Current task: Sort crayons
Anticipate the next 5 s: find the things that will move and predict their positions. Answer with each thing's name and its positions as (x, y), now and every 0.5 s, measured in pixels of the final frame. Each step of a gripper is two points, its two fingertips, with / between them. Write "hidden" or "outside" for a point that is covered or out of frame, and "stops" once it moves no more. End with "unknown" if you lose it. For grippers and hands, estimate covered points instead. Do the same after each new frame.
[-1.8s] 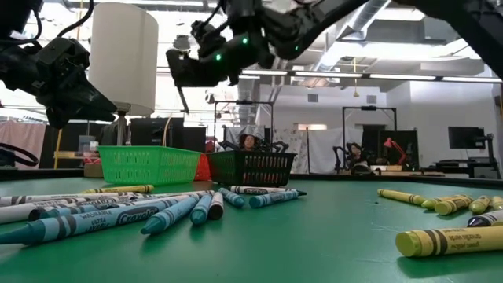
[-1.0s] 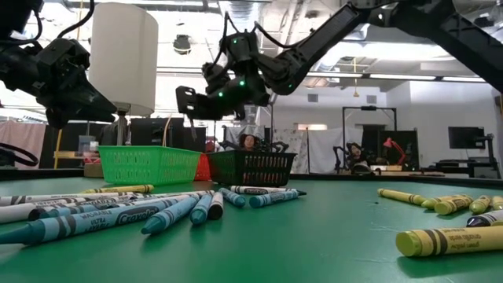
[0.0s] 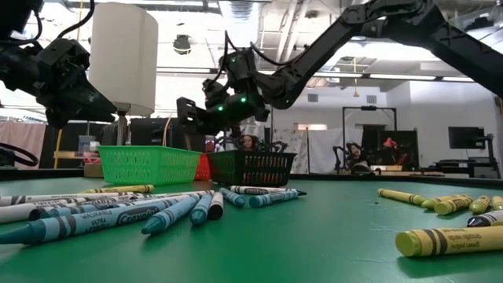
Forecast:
robot's right gripper: (187, 129)/(187, 129) (190, 138)/(190, 138) (189, 139)/(194, 140) (190, 116)/(196, 117) (256, 90)/(261, 92) (370, 64)/(375, 66) (412, 122)/(423, 126) (386, 148)/(397, 150) (382, 150)/(393, 152) (387, 168)/(399, 169) (383, 167)/(395, 169)

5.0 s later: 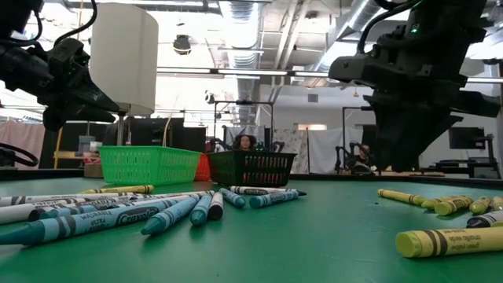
yellow crayon: (403, 197) (402, 197) (402, 197) (394, 192) (384, 184) (367, 172) (318, 148) (269, 124) (240, 119) (241, 139) (242, 137)
robot's right gripper: (383, 167)/(395, 169) (392, 211)/(404, 211) (393, 203)/(394, 203) (382, 190)/(382, 190) (381, 189)/(381, 189) (349, 163)/(349, 163) (284, 115)/(284, 115) (233, 103)/(233, 103) (238, 122)/(238, 122) (233, 144)/(233, 144) (241, 133)/(241, 133)

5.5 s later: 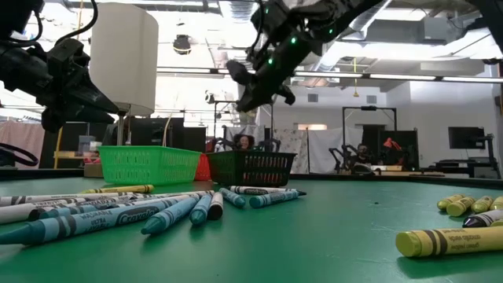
yellow crayon: (245, 111) (249, 126) (200, 108) (157, 126) (154, 134) (156, 139) hidden hidden hidden hidden hidden
robot's right gripper: (240, 111)/(240, 111) (249, 127)/(249, 127) (197, 104)/(197, 104) (150, 120)/(150, 120) (156, 135)/(156, 135) (158, 134)/(165, 138) (132, 70)/(138, 77) (98, 103)/(102, 106) (111, 139)/(110, 139) (119, 156)/(116, 154) (120, 155)/(115, 151)

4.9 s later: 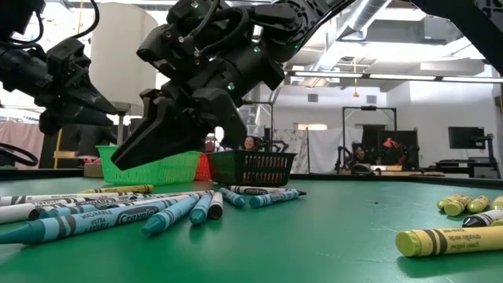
yellow crayon: (117, 190) (117, 190) (117, 190) (117, 190) (117, 190) (117, 190) (114, 191) (110, 192) (110, 154) (111, 106) (127, 100)
robot's right gripper: (120, 156)/(115, 153) (118, 180)/(114, 175) (117, 182)/(114, 178) (99, 148)/(94, 146) (114, 159)/(107, 156) (117, 160)/(110, 157) (118, 176)/(110, 172) (123, 198)/(118, 194) (108, 184)/(108, 184) (103, 101)/(103, 102) (153, 107)/(153, 107)

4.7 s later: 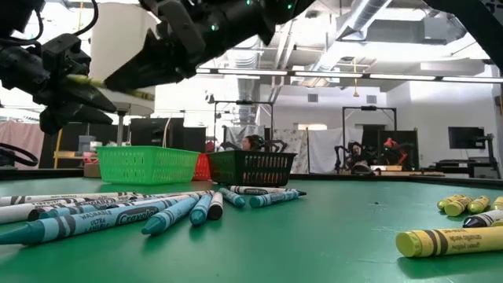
yellow crayon: (111, 87) (137, 109) (163, 131) hidden hidden hidden hidden hidden hidden hidden hidden
robot's right gripper: (114, 81)/(114, 81) (166, 109)/(166, 109) (160, 129)/(160, 129) (162, 155)/(162, 155) (161, 157)/(163, 156) (160, 156)/(164, 156) (157, 119)/(162, 119) (221, 17)/(224, 21) (365, 35)/(362, 40) (472, 98)/(450, 105) outside

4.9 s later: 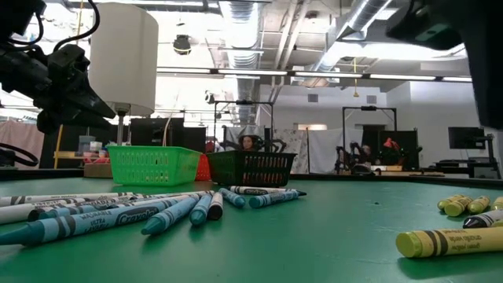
yellow crayon: (456, 241) (456, 241) (399, 225) (318, 218) (265, 214) (256, 213) (257, 213) (256, 213) (256, 213) (253, 212) (250, 211)
black crayon with white wrapper: (490, 219) (490, 219) (467, 216) (461, 215) stops
yellow crayon: (500, 226) (500, 226) (488, 222) (482, 220) stops
robot's right gripper: outside outside/(497, 155) outside outside/(484, 225) (392, 199)/(366, 193) (297, 188)/(281, 183) (269, 180)/(252, 173) (254, 188)/(236, 182) (268, 193)/(249, 188) (280, 217)/(261, 211) (273, 220)/(271, 219)

